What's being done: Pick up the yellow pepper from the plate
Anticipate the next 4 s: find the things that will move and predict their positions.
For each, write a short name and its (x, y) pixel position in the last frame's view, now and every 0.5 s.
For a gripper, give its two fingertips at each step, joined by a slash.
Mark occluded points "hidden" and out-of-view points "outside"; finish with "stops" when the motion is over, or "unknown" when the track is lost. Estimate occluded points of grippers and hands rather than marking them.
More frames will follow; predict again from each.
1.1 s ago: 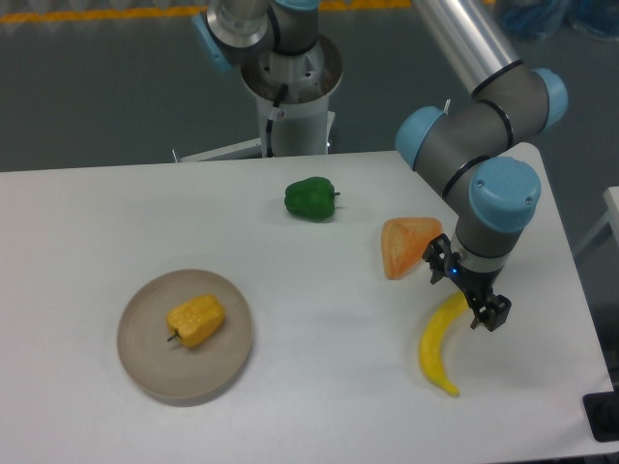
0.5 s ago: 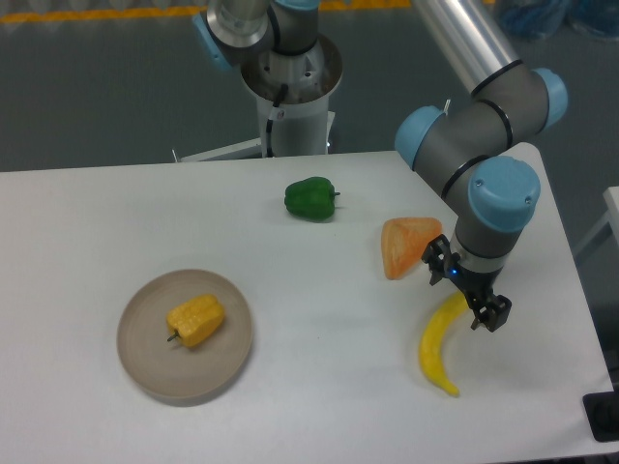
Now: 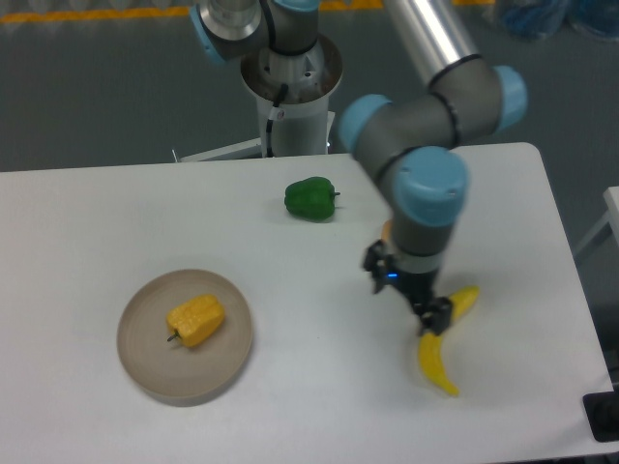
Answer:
yellow bell pepper: (195, 321) (195, 321) (195, 321) (196, 322) (210, 323) (313, 309) (397, 297) (436, 291) (438, 292)
gripper: (430, 328)/(388, 290) (274, 328)/(238, 291) (220, 325)/(183, 292) (215, 337)/(180, 305) (199, 329)/(199, 329) (313, 324)/(313, 324) (419, 288)/(419, 288) (441, 291)/(441, 291) (443, 293)/(443, 293)

